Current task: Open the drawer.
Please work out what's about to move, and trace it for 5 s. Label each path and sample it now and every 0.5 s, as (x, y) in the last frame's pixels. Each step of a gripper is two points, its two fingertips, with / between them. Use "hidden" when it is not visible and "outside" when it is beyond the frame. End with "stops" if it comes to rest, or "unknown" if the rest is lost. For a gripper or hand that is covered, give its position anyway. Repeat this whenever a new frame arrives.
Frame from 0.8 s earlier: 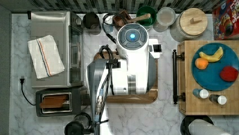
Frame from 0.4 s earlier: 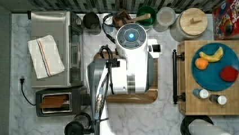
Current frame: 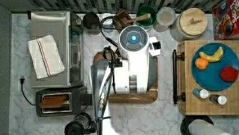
wooden drawer with black handle: (205, 78) (205, 78) (205, 78) (205, 78) (205, 78) (205, 78) (205, 78) (205, 78) (205, 78) (203, 78) (190, 78)
gripper: (142, 65)/(125, 56) (151, 66)/(133, 63) (172, 71)/(153, 70) (189, 72)/(170, 70) (189, 67)/(170, 66) (185, 63)/(167, 63) (181, 71)/(164, 71) (179, 81)/(163, 82) (178, 81)/(162, 81) (177, 81)/(162, 78) (165, 77)/(151, 74)

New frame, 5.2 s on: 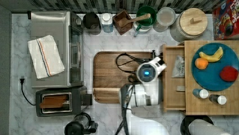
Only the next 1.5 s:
wooden drawer with black handle: (184, 78) (167, 78) (165, 78) (165, 78)
gripper: (157, 74)/(142, 73) (138, 73)/(124, 74) stops

